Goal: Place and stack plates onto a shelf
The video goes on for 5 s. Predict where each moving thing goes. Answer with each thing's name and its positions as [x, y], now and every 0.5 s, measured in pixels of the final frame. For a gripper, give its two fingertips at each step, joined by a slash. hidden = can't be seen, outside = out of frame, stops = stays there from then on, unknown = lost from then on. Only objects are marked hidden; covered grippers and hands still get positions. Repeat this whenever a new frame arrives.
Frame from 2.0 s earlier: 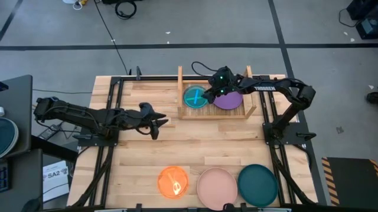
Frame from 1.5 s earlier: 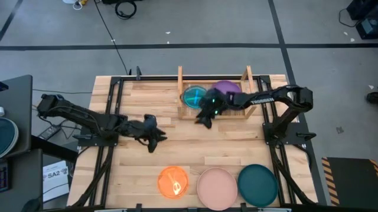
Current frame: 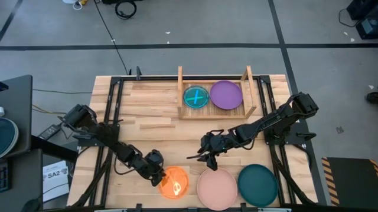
translucent orange plate: [173, 182] [173, 183] [175, 179] [183, 160] [186, 151] [187, 149] [188, 148] [188, 148] [188, 148] [189, 148] [193, 142]
robot's left gripper: [164, 171]/[166, 175] [164, 172]/[165, 173] [168, 166]/[168, 167] [174, 148]/[174, 148] [176, 141]/[176, 142] [176, 141]/[176, 141] [178, 139]/[178, 140] [178, 139]/[178, 140] [178, 140]/[178, 140] [177, 139]/[179, 141] [177, 139]/[180, 143]
robot's right gripper: [198, 160]/[198, 153] [197, 160]/[197, 153] [195, 159]/[196, 152] [193, 150]/[195, 142] [194, 141]/[197, 134] [196, 142]/[199, 135] [196, 144]/[199, 137] [197, 142]/[199, 138] [198, 140]/[198, 139] [198, 139]/[198, 139] [201, 129]/[201, 129]

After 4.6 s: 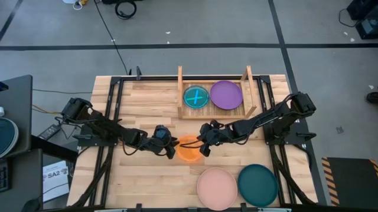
translucent orange plate: [190, 148] [194, 140] [199, 117] [197, 97] stops
robot's right gripper: [198, 138]/[198, 138] [201, 128]/[201, 128] [208, 108]/[208, 108] [206, 88]/[206, 88] [206, 89]/[206, 89] [205, 89]/[206, 89] [205, 88]/[208, 86] [203, 90]/[207, 89] [193, 119]/[195, 115] [201, 164]/[200, 159] [208, 173]/[206, 166]

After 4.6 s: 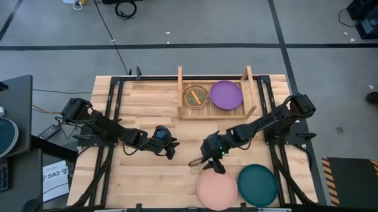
pink plate: [217, 188] [217, 188] [217, 188] [217, 188] [217, 188] [220, 187] [213, 185] [208, 165] [206, 136] [211, 95] [224, 85]
robot's right gripper: [203, 169]/[201, 163] [209, 173]/[207, 167] [215, 170]/[214, 164] [219, 171]/[218, 165] [219, 169]/[218, 166] [218, 168]/[218, 167] [211, 165]/[211, 165] [205, 149]/[205, 149] [208, 118]/[208, 117] [222, 81]/[223, 81] [235, 74]/[236, 73]

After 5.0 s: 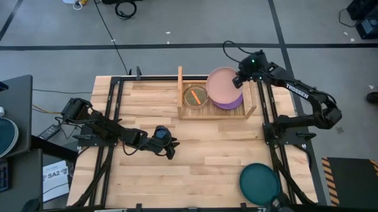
pink plate: [224, 85] [225, 87] [226, 89] [227, 90] [228, 91] [228, 92] [227, 94] stops
robot's left gripper: [177, 139]/[180, 143] [177, 139]/[180, 143] [177, 139]/[180, 143] [177, 139]/[180, 143] [177, 139]/[180, 143] [177, 139]/[180, 143] [177, 139]/[180, 143] [177, 139]/[180, 143] [185, 137]/[187, 142] [181, 133]/[182, 139] [176, 131]/[177, 137]
robot's right gripper: [235, 74]/[236, 73] [236, 79]/[236, 79] [237, 78]/[238, 78] [237, 78]/[238, 78] [235, 79]/[238, 77] [234, 80]/[237, 78] [233, 77]/[237, 74] [227, 80]/[231, 76] [210, 98]/[211, 94] [217, 144]/[215, 138] [243, 161]/[242, 155]

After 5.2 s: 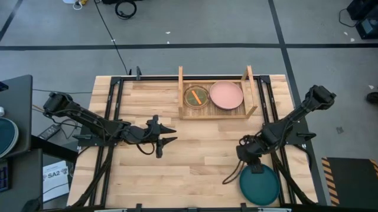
dark teal plate: [259, 184] [259, 184] [259, 184] [259, 183] [246, 184] [213, 165] [204, 132] [207, 99] [219, 87] [227, 91] [229, 94]
robot's right gripper: [248, 164]/[247, 158] [254, 166]/[253, 160] [256, 166]/[255, 160] [255, 166]/[254, 162] [247, 165]/[247, 165] [214, 149]/[214, 148] [203, 115]/[203, 115] [218, 83]/[218, 83] [233, 73]/[234, 72] [239, 79]/[239, 79] [239, 80]/[239, 80]

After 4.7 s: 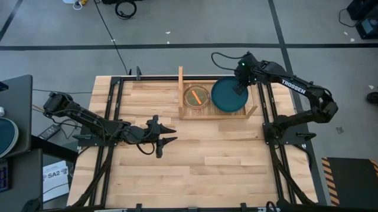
robot's left gripper: [176, 131]/[177, 137] [176, 131]/[177, 137] [176, 131]/[177, 137] [176, 131]/[177, 137] [176, 131]/[177, 137] [177, 130]/[178, 136] [170, 121]/[171, 128] [147, 106]/[148, 113] [135, 105]/[136, 111] [140, 110]/[141, 116] [142, 112]/[143, 118]
robot's right gripper: [240, 82]/[241, 81] [239, 81]/[239, 80] [238, 81]/[239, 80] [237, 82]/[240, 79] [236, 82]/[239, 79] [215, 87]/[216, 85] [206, 100]/[206, 100] [222, 107]/[222, 106] [246, 105]/[246, 105] [250, 114]/[250, 113] [249, 116]/[248, 115]

